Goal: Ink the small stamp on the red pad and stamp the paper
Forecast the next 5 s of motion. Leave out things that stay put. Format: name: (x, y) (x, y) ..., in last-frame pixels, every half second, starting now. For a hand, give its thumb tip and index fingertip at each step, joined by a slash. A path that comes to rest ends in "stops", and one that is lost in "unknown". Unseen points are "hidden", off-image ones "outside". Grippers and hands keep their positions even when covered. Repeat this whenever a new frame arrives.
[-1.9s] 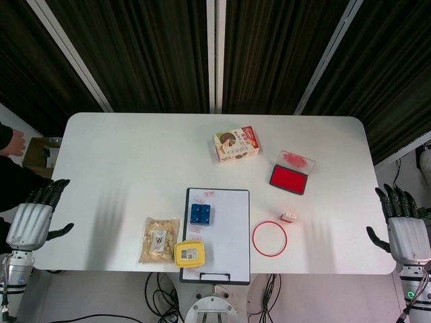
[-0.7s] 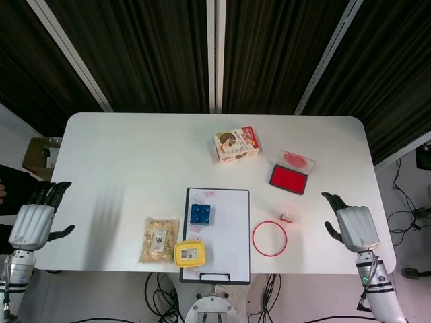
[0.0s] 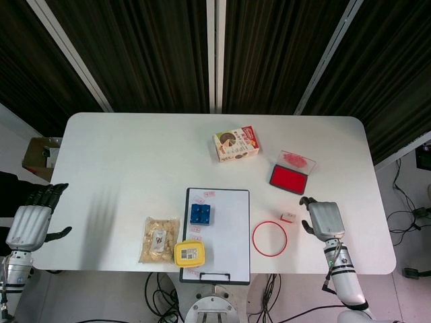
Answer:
small white and red stamp: (288, 217) (288, 217) (288, 217) (288, 217) (288, 219) (287, 219) (287, 219) (287, 218) (286, 218) (288, 215) (296, 192)
left robot hand: (71, 227)/(68, 184) (67, 227)/(63, 184) stops
right robot hand: (302, 221)/(300, 204) (298, 223)/(296, 208) (294, 224)/(292, 210) (291, 225)/(289, 211) (288, 225)/(286, 215) (288, 224)/(286, 214) (287, 223)/(284, 213) (286, 222)/(284, 213) (285, 221)/(283, 214) (286, 219)/(284, 212) (294, 196)/(296, 188)

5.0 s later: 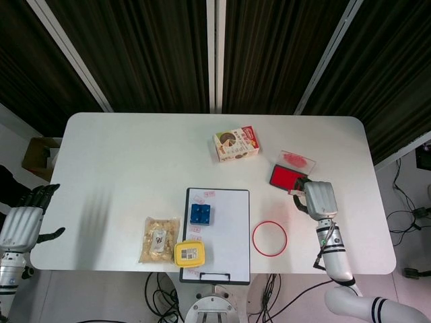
small white and red stamp: (296, 192) (302, 174) (297, 177) (295, 179) (295, 179) (293, 179) (281, 178) (251, 186) (233, 189) (226, 190) (223, 191)
left robot hand: (65, 228)/(60, 184) (65, 229)/(61, 185) (66, 228)/(62, 185) (65, 229)/(61, 185) (64, 228)/(59, 185) (64, 228)/(59, 184) (64, 228)/(60, 184) (61, 229)/(56, 185) (58, 229)/(53, 186) (56, 229)/(49, 185) (54, 230)/(47, 186)
right robot hand: (294, 196)/(296, 188) (298, 176)/(298, 170) (294, 180)/(294, 172) (293, 181)/(292, 174) (293, 182)/(292, 174) (290, 181)/(289, 174) (278, 181)/(277, 174) (249, 188)/(247, 181) (230, 192)/(229, 185) (223, 194)/(222, 186) (220, 194)/(219, 187)

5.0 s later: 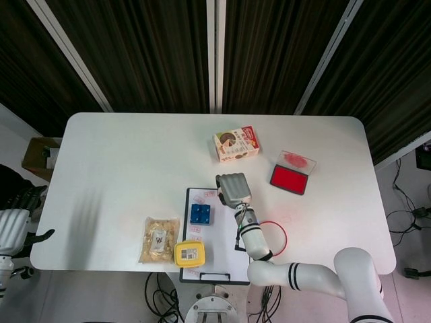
small white and red stamp: (223, 191) (223, 191) (222, 192) (222, 192) (222, 192) (222, 190) (234, 187) (282, 205) (288, 211) stops
left robot hand: (54, 230)/(47, 186) (53, 230)/(46, 186) (51, 231)/(44, 186) (50, 230)/(43, 186) (49, 230)/(42, 185) (51, 229)/(44, 185) (57, 230)/(51, 186) (65, 230)/(61, 186) stops
right robot hand: (220, 194)/(219, 187) (220, 194)/(219, 187) (220, 194)/(218, 188) (219, 195)/(218, 188) (219, 196)/(218, 188) (219, 193)/(218, 186) (231, 190)/(230, 183) (279, 209)/(278, 201) (286, 215)/(284, 207) (284, 215)/(282, 208) (283, 216)/(281, 209)
human hand: outside outside outside (17, 126)/(12, 129) (21, 110)/(22, 115) (24, 98)/(29, 105) outside outside outside outside outside

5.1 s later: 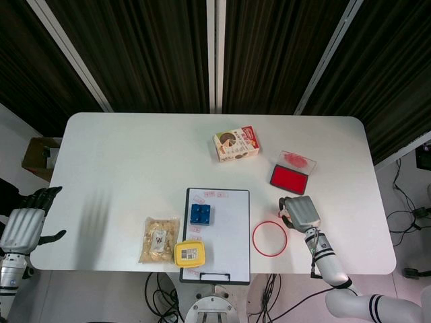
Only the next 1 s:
right robot hand: (283, 216)/(281, 209) (284, 216)/(281, 207) (298, 221)/(288, 187)

